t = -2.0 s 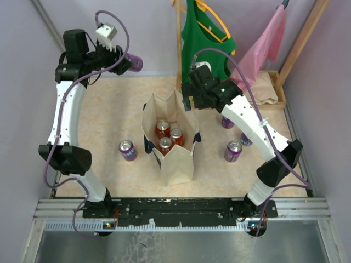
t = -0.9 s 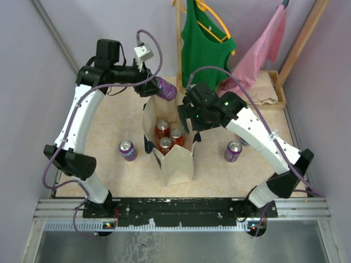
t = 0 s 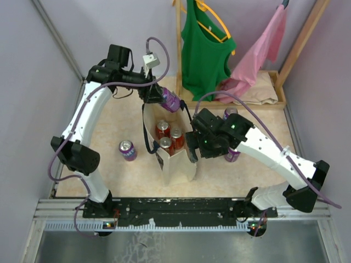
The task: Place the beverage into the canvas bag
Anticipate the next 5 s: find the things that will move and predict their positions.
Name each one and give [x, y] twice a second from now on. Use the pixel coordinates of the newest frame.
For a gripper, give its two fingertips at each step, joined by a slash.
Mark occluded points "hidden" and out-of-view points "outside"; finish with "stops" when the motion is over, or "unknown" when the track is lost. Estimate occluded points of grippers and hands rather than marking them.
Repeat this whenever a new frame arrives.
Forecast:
purple soda can: [169, 100] [171, 117] [173, 127] [176, 135] [179, 141] [181, 143] [180, 141] [179, 140] [179, 141] [177, 143] [178, 144]
robot's left gripper: [163, 92]/[166, 101] [166, 108]/[167, 118] [170, 118]/[170, 128] [175, 127]/[174, 137] [178, 134]/[177, 143] [179, 137]/[179, 147] [180, 135]/[180, 145] [178, 132]/[178, 143] [176, 132]/[177, 143] [173, 135]/[174, 146] [176, 137]/[176, 147]
robot's right gripper: [192, 161]/[212, 156] [192, 161]/[213, 156] [190, 154]/[211, 149] [191, 140]/[214, 137] [197, 132]/[221, 130] [200, 131]/[225, 130] [200, 130]/[225, 128] [198, 127]/[222, 126] [199, 121]/[223, 121] [206, 109]/[230, 111] [211, 108]/[234, 108]

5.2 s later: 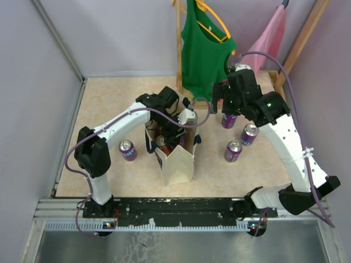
robot's left gripper: [177, 137]/[178, 147] [176, 142]/[178, 152] [176, 142]/[178, 152] [175, 141]/[177, 152] [172, 137]/[176, 149] [172, 133]/[176, 146] [170, 133]/[174, 146] [166, 123]/[172, 137] [139, 88]/[152, 97] [121, 121]/[133, 128] [124, 137]/[133, 145]
robot's right gripper: [213, 107]/[236, 107] [212, 110]/[235, 110] [212, 109]/[235, 110] [212, 112]/[235, 112] [211, 112]/[234, 112] [211, 111]/[233, 112] [210, 111]/[233, 112] [209, 110]/[231, 110] [205, 108]/[226, 108] stops

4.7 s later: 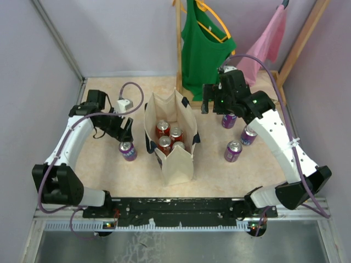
purple soda can: [128, 151] [128, 152] [129, 153] [121, 133] [133, 90] [156, 81] [167, 103] [171, 114] [174, 115] [175, 118] [176, 120]
robot's left gripper: [122, 133]/[133, 140] [125, 142]/[134, 150] [124, 148]/[133, 156] [119, 143]/[128, 149] [110, 66]/[123, 72] [155, 78]/[164, 88] [162, 97]/[168, 107] [165, 108]/[170, 119] [168, 109]/[174, 119] [171, 112]/[176, 122] [172, 116]/[176, 125]
robot's right gripper: [203, 108]/[224, 107] [203, 109]/[225, 109] [203, 110]/[225, 109] [203, 111]/[225, 110] [203, 109]/[225, 109] [206, 111]/[227, 111] [206, 113]/[227, 112] [207, 113]/[228, 114] [209, 113]/[231, 114] [210, 113]/[232, 114] [212, 114]/[234, 116]

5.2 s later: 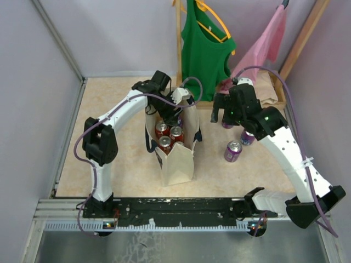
purple soda can: [229, 118] [229, 118] [229, 118] [229, 118] [229, 118] [229, 118] [229, 118] [229, 118] [229, 121] [220, 112] [203, 114]
robot's left gripper: [172, 116]/[177, 125] [175, 114]/[180, 125] [177, 109]/[183, 121] [170, 79]/[181, 93] [125, 65]/[142, 72] [118, 82]/[134, 87] [118, 83]/[134, 88] [119, 83]/[135, 89] [121, 84]/[136, 89] [125, 87]/[139, 92] [128, 86]/[142, 91]
robot's right gripper: [213, 115]/[235, 117] [214, 117]/[236, 119] [214, 118]/[236, 120] [214, 116]/[236, 118] [234, 107]/[255, 112] [224, 107]/[243, 110] [224, 110]/[242, 112] [224, 115]/[240, 117] [225, 117]/[237, 118] [218, 105]/[232, 108] [201, 106]/[216, 107]

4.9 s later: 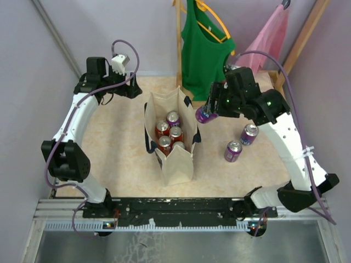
purple soda can: [208, 113] [178, 119] [168, 135] [167, 147] [169, 146] [168, 144] [166, 146] hidden hidden hidden hidden
robot's left gripper: [128, 86]/[141, 91] [129, 92]/[142, 96] [131, 97]/[144, 101] [133, 101]/[145, 106] [135, 99]/[146, 103] stops
robot's right gripper: [205, 109]/[220, 111] [166, 106]/[181, 103] [162, 134]/[176, 128] [161, 157]/[176, 151] [163, 150]/[177, 144] [160, 145]/[173, 139] [158, 152]/[171, 145] [161, 156]/[173, 150] [161, 157]/[173, 150] [162, 160]/[174, 153] [163, 161]/[175, 154]

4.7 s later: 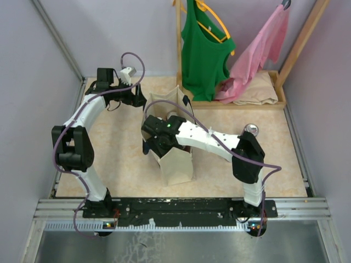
purple soda can: hidden hidden [233, 151] [233, 151] [233, 151] [233, 151] [233, 151] [233, 151] [233, 148] [221, 122] [195, 83]
robot's right gripper: [163, 160]/[174, 153] [161, 161]/[176, 152] [160, 159]/[176, 149] [154, 141]/[172, 131] [163, 110]/[185, 103] [219, 103]/[243, 106] [224, 137]/[245, 142] [226, 144]/[246, 150] [229, 148]/[240, 151] [222, 112]/[236, 115] [177, 89]/[193, 88]

